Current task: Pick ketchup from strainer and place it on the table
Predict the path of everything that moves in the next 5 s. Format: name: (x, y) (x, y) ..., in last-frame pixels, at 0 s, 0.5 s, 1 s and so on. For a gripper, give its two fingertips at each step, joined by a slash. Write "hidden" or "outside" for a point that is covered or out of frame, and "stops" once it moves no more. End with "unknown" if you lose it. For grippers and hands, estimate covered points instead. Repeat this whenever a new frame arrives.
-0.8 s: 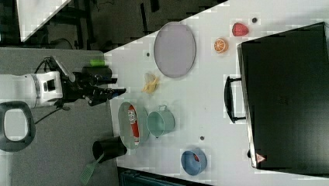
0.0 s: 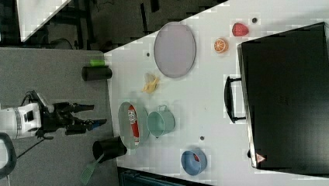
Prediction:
red ketchup bottle: (133, 124) (133, 124) (133, 124) (133, 124) (134, 124) (130, 126) (121, 131) (120, 124) (124, 110) (136, 96) (172, 91)
green oval strainer: (133, 125) (133, 125) (133, 125) (133, 126) (134, 126) (134, 127) (134, 131) stops
black robot gripper: (106, 121)/(94, 107) (107, 124)/(99, 117) (108, 127)/(104, 126) (118, 125)/(114, 126) (130, 122)/(127, 122) (135, 121)/(132, 121) (127, 126)/(124, 125) (126, 120)/(123, 118) (131, 105)/(127, 104) (143, 92)/(139, 90) (181, 89)/(177, 85)

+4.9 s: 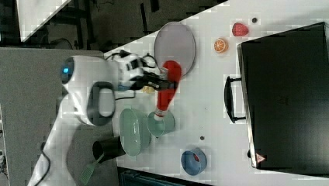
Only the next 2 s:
red ketchup bottle: (168, 88) (186, 102) (192, 108) stops
black robot gripper: (176, 85)/(173, 82) (194, 100)/(190, 97) (199, 108)/(195, 103) (183, 100)/(173, 90) (173, 94)/(157, 82)

